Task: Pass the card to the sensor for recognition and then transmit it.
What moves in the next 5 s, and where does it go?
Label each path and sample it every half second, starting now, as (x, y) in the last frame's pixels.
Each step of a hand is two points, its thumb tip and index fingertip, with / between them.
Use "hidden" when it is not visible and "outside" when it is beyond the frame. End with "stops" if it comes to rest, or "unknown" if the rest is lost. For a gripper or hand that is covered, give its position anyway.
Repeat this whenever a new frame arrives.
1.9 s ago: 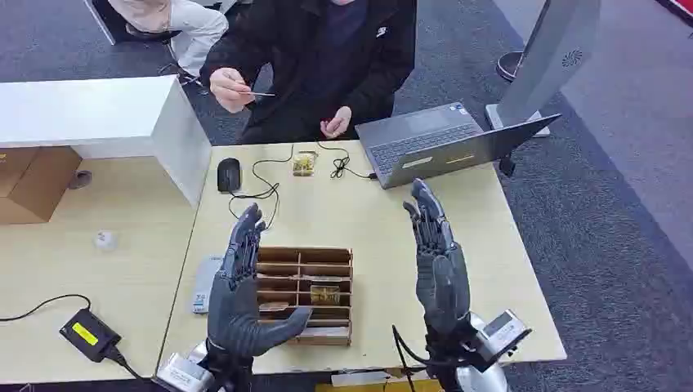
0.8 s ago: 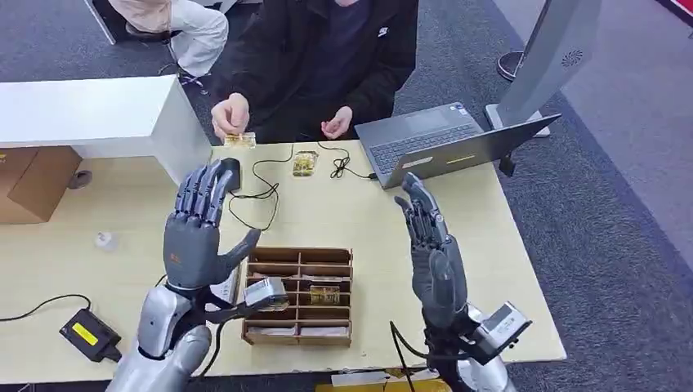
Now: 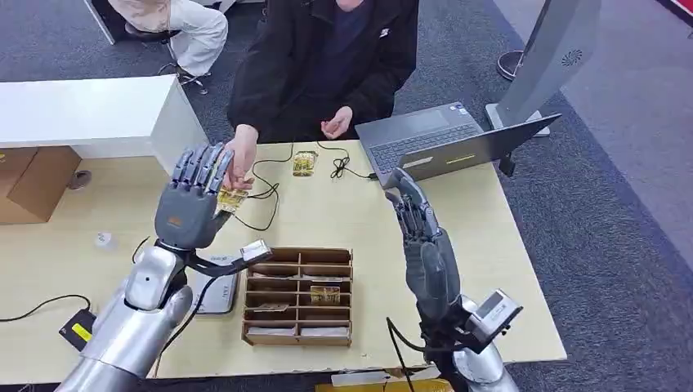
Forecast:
gold card: (231, 198) hidden hidden (171, 231) (115, 261) (129, 271) (143, 281) (163, 288) (177, 286) (185, 285) (184, 286)
left robot hand: (230, 212)/(232, 153) (228, 199)/(228, 171) (230, 196)/(227, 186) (171, 234)/(162, 223) (112, 263)/(121, 263) (126, 274)/(131, 274) (140, 284)/(141, 284) (161, 290)/(157, 289) (175, 287)/(169, 286) (184, 286)/(175, 284) (183, 287)/(175, 284)
right robot hand: (428, 247)/(387, 194) (434, 244)/(395, 193) (443, 246)/(405, 195) (462, 262)/(428, 209) (468, 264)/(434, 211) (465, 257)/(432, 207) (462, 250)/(429, 202) (458, 243)/(425, 198) (455, 242)/(420, 199) (451, 241)/(417, 199) (448, 240)/(413, 197)
human hand on the left: (240, 180)/(248, 185) (245, 172)/(252, 180) (247, 152)/(248, 164) (241, 165)/(221, 170) (244, 167)/(221, 174) stops
human hand on the right: (327, 127)/(322, 122) (327, 127)/(322, 122) (327, 127)/(322, 122) (326, 106)/(321, 106) (375, 5)/(367, 5) (375, 9)/(367, 8) (375, 13)/(367, 11) (376, 16)/(367, 14) (376, 22)/(367, 19) (377, 26)/(367, 24) (377, 29)/(367, 28)

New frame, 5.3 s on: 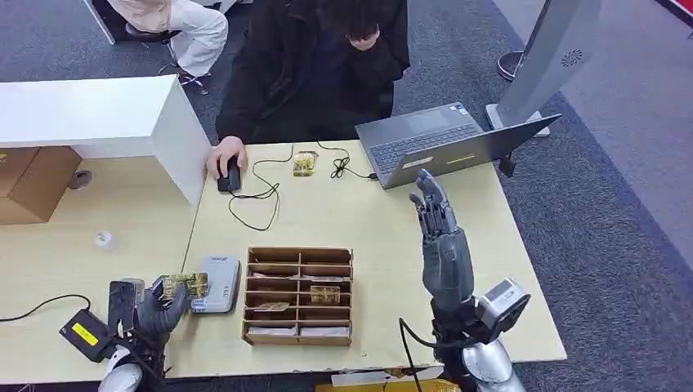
gold card: (184, 286) (187, 281) (192, 277) (200, 275) (198, 273) (199, 250) (206, 212) (212, 173) hidden hidden hidden
left robot hand: (183, 287)/(175, 284) (185, 282)/(177, 279) (191, 278)/(183, 276) (198, 275)/(190, 272) (196, 273)/(189, 267) (199, 251)/(194, 242) (209, 215)/(205, 204) (218, 180)/(215, 167) (246, 156)/(250, 144) (256, 155)/(263, 143) (261, 162)/(270, 140)
right robot hand: (446, 239)/(412, 196) (442, 238)/(407, 195) (438, 236)/(404, 194) (435, 236)/(400, 194) (437, 237)/(400, 196) (436, 238)/(398, 196) (431, 237)/(392, 194) (427, 236)/(386, 193) (417, 235)/(374, 194) stops
human hand on the right: (377, 31)/(367, 30) (379, 34)/(368, 33) (380, 35)/(367, 35) (378, 34)/(366, 34) (377, 35)/(367, 36) (378, 37)/(367, 37) (379, 37)/(367, 37) (380, 37)/(367, 37) (367, 28)/(360, 29) stops

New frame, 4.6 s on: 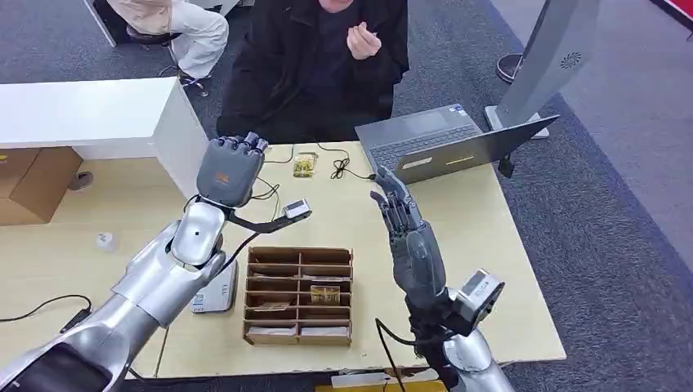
gold card: hidden hidden (302, 107) (318, 96) (345, 76) (360, 66) (357, 68) (356, 67) stops
left robot hand: (258, 156)/(264, 144) (261, 163)/(272, 139) (265, 170)/(280, 133) (261, 194)/(256, 146) (252, 228)/(211, 170) (248, 260)/(198, 193) (250, 277)/(221, 207) (257, 274)/(237, 204) (267, 274)/(252, 204) (270, 272)/(260, 216) (270, 266)/(268, 233)
right robot hand: (415, 235)/(371, 194) (415, 236)/(372, 195) (416, 238)/(373, 197) (425, 244)/(386, 201) (441, 252)/(407, 208) (454, 257)/(423, 211) (459, 257)/(426, 210) (457, 254)/(423, 206) (454, 249)/(419, 202) (450, 246)/(416, 200) (447, 246)/(412, 200)
human hand on the left: outside outside (292, 106)/(304, 114) (278, 122)/(282, 131) (255, 149)/(246, 159) (243, 169)/(228, 181) (245, 175)/(233, 188) (246, 174)/(233, 187) (246, 174)/(232, 185) (260, 139)/(248, 147) (283, 81)/(274, 86)
human hand on the right: (364, 24)/(356, 27) (367, 30)/(360, 33) (370, 36)/(363, 39) (368, 44)/(363, 48) (362, 54)/(359, 58) (357, 62)/(355, 67) (354, 65)/(351, 69) (352, 64)/(350, 68) stops

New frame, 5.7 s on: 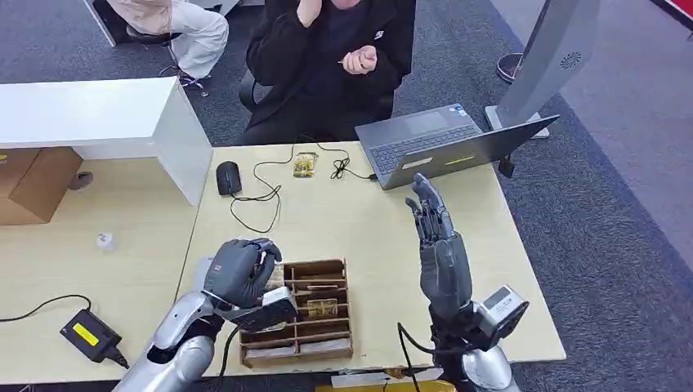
left robot hand: (271, 257)/(279, 258) (265, 251)/(274, 251) (259, 245)/(269, 244) (264, 248)/(275, 246) (286, 264)/(296, 264) (301, 289)/(307, 263) (314, 316)/(316, 258) (311, 335)/(313, 266) (304, 352)/(307, 277) (292, 338)/(291, 266) (280, 325)/(275, 254)
right robot hand: (442, 245)/(407, 200) (443, 246)/(409, 201) (444, 246)/(410, 202) (445, 247)/(412, 203) (446, 248)/(413, 203) (451, 248)/(419, 204) (457, 249)/(425, 205) (462, 250)/(431, 206) (467, 250)/(436, 206) stops
human hand on the left: (315, 0)/(311, 0) outside outside outside (263, 152)/(259, 162) (264, 154)/(261, 164) stops
human hand on the right: (348, 57)/(345, 62) (332, 80)/(331, 85) (316, 102)/(317, 108) (307, 116)/(309, 121) stops

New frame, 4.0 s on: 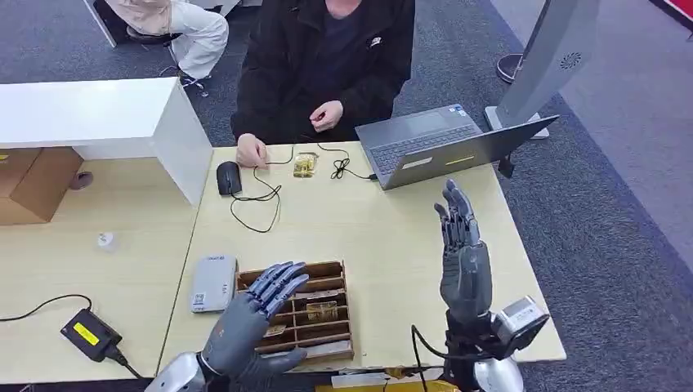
left robot hand: (304, 352)/(307, 277) (292, 338)/(291, 266) (280, 325)/(275, 254) (282, 324)/(280, 260) (276, 314)/(279, 280) (265, 300)/(273, 295) (241, 276)/(250, 271) (234, 275)/(242, 258) (250, 306)/(255, 263) (265, 337)/(269, 268) (264, 316)/(268, 277)

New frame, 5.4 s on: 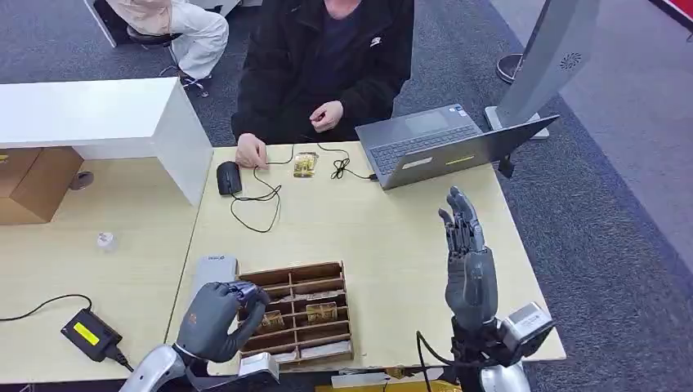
wooden card organizer: (293, 316) (293, 316) (293, 316) (293, 316) (293, 316) (293, 316) (294, 320) (294, 330) stops
gold card: (266, 322) (266, 322) (266, 322) (266, 322) (266, 322) (266, 322) (264, 320) (259, 317) (255, 318) (232, 303) (221, 297)
left robot hand: (261, 304)/(267, 299) (261, 305)/(269, 300) (256, 297)/(263, 291) (265, 310)/(264, 278) (271, 327)/(265, 264) (268, 333)/(263, 261) (264, 326)/(263, 272) (258, 306)/(264, 293) (258, 303)/(266, 300) (228, 282)/(238, 276) (213, 275)/(223, 267)

